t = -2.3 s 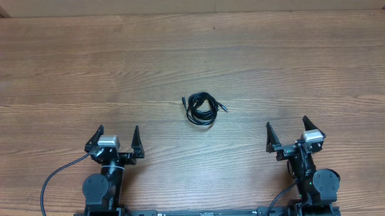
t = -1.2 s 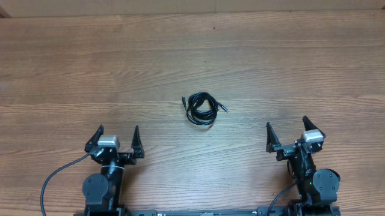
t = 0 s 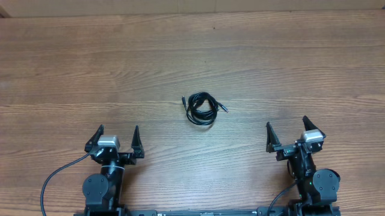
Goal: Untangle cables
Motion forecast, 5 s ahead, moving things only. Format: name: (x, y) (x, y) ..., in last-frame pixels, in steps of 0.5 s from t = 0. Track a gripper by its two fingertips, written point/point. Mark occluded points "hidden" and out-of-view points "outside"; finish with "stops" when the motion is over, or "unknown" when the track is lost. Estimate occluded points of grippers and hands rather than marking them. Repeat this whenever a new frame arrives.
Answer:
robot's left gripper: (105, 126)/(137, 126) (105, 126)/(137, 126) (105, 126)/(137, 126) (99, 123)/(133, 123) (120, 120)/(152, 131) (123, 113)/(154, 123) (141, 104)/(166, 116) (147, 104)/(167, 103) (162, 114)/(182, 105) (177, 121)/(191, 106) (194, 119)/(194, 118)

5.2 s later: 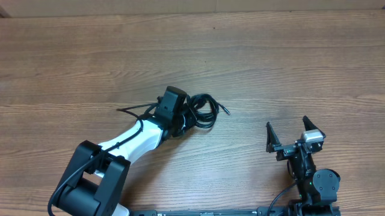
coiled black cables: (203, 110) (200, 119) (197, 127) (196, 128) (196, 128) (195, 129) (196, 132) (199, 138) stops
robot's left gripper: (195, 119)/(195, 119) (188, 129)/(188, 129) (170, 123)/(192, 119) (177, 97)/(196, 112) (182, 94)/(197, 114) (184, 100)/(194, 119) (192, 117)/(192, 117) (184, 132)/(185, 132) (167, 131)/(192, 127) (165, 125)/(190, 123) (165, 125)/(189, 123)

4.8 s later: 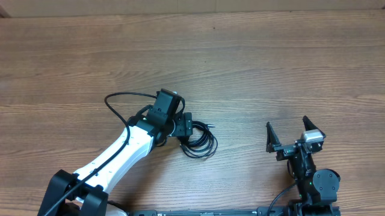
coiled black cables: (199, 138) (199, 138) (199, 138) (199, 137) (199, 135) (200, 132) (200, 134) (201, 134) (203, 131) (206, 130) (220, 131)
robot's left gripper: (165, 125)/(190, 123) (166, 124)/(189, 124) (177, 116)/(193, 127) (179, 124)/(190, 132) (185, 129)/(186, 130) (184, 126)/(184, 127) (184, 125)/(184, 125) (182, 131)/(182, 131) (186, 121)/(186, 121) (187, 119)/(187, 119) (200, 118)/(200, 118)

